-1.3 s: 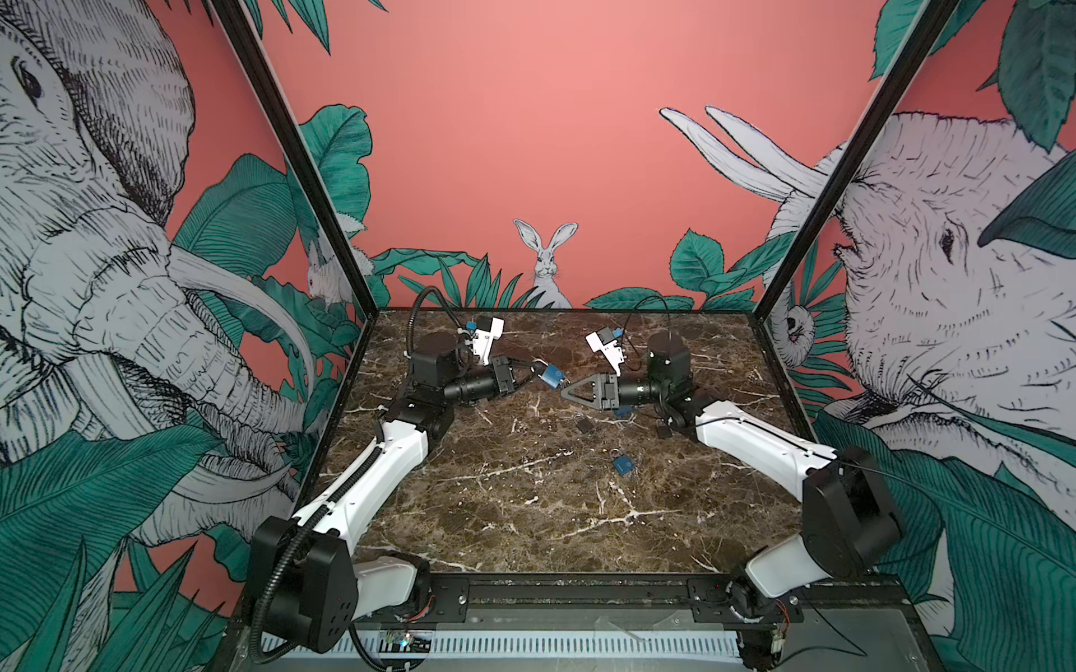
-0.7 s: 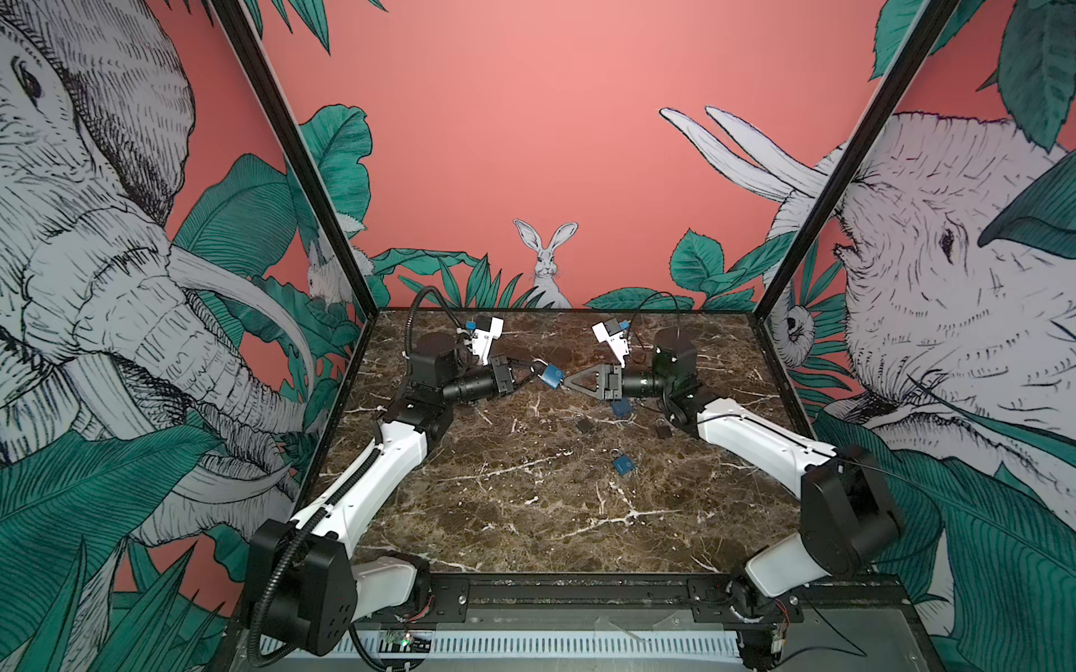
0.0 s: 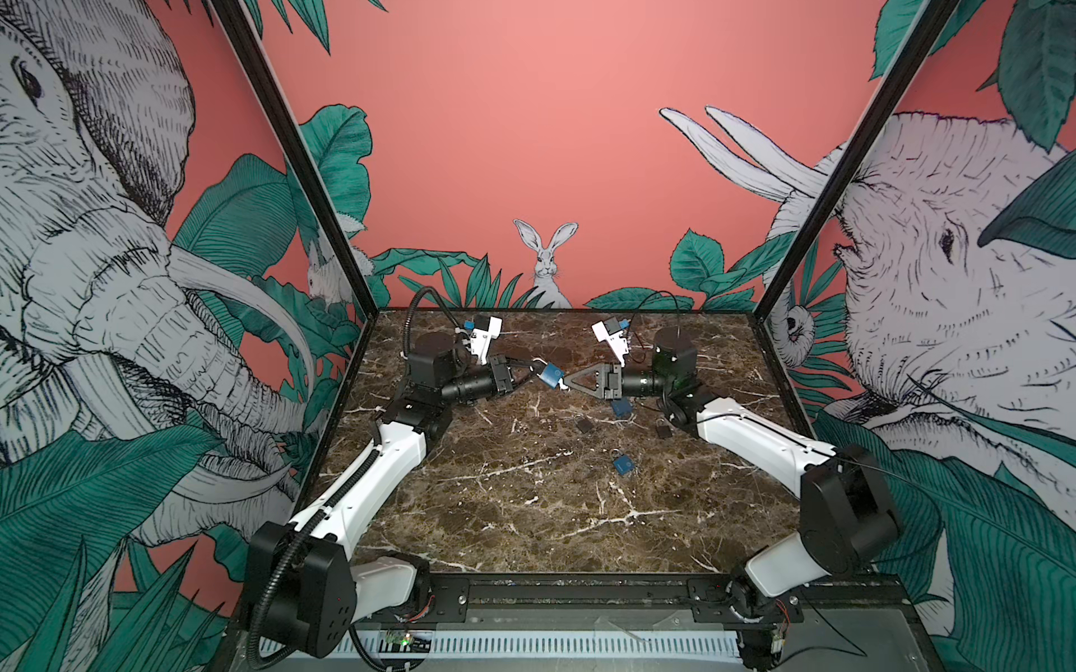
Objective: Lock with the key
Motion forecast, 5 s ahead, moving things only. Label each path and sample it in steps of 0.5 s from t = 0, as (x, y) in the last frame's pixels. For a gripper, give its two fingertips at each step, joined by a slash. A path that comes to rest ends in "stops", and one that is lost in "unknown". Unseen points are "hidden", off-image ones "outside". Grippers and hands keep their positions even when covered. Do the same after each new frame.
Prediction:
blue padlock: (548, 373) (541, 367) (531, 376) (533, 417) (534, 457) (535, 480) stops
small silver key: (562, 383) (565, 381) (577, 384) (587, 388) hidden hidden hidden hidden hidden hidden hidden
robot's left gripper: (539, 367)/(540, 366) (533, 364)/(533, 363) (520, 362)/(521, 361) (538, 429)/(539, 428) (534, 465)/(535, 465) (531, 474)/(533, 474) (521, 473)/(533, 469) (501, 447)/(516, 444) (491, 426)/(505, 422) stops
robot's right gripper: (564, 382)/(564, 382) (568, 381)/(568, 381) (581, 386)/(581, 386) (600, 390)/(600, 390) (607, 404)/(607, 404) (597, 416)/(597, 416) (590, 416)/(590, 416) (584, 438)/(585, 438) (554, 461)/(554, 461) (544, 463)/(544, 463) (548, 471)/(549, 471)

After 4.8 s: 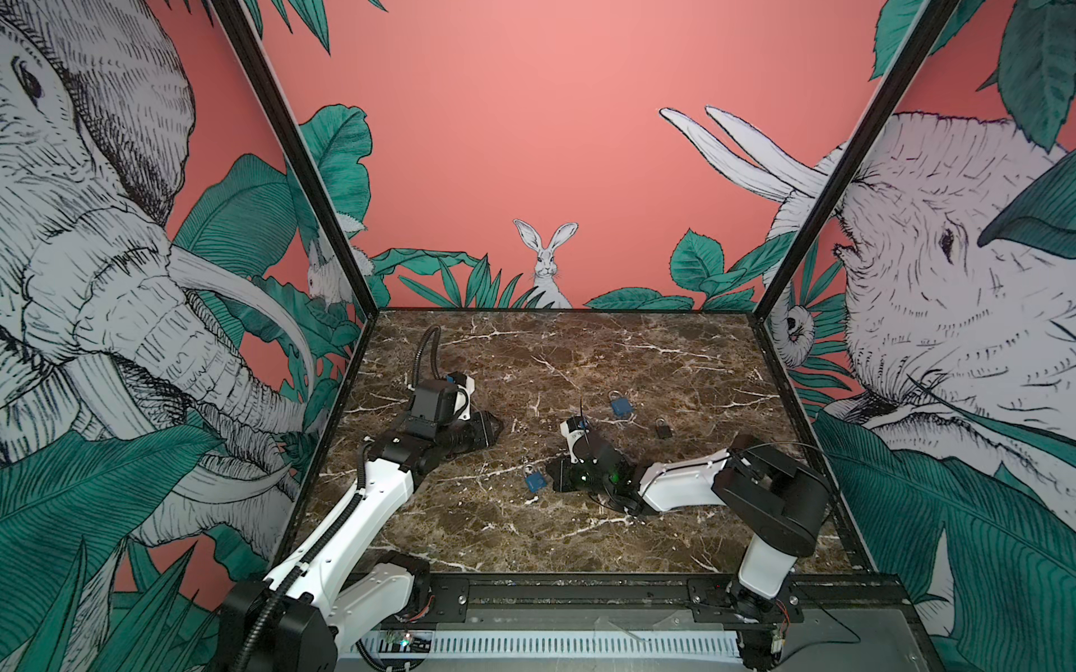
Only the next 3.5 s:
robot's left gripper: (488, 430)/(502, 426) (487, 431)/(501, 426) (474, 426)/(492, 422) (447, 395)/(482, 390) (401, 375)/(446, 371) (390, 398)/(431, 395) (411, 400)/(449, 401) (417, 397)/(456, 400)
robot's right gripper: (546, 468)/(546, 468) (545, 472)/(551, 471) (548, 433)/(563, 428) (609, 385)/(648, 375) (684, 374)/(729, 375) (698, 406)/(740, 410) (697, 400)/(737, 404) (690, 400)/(730, 402)

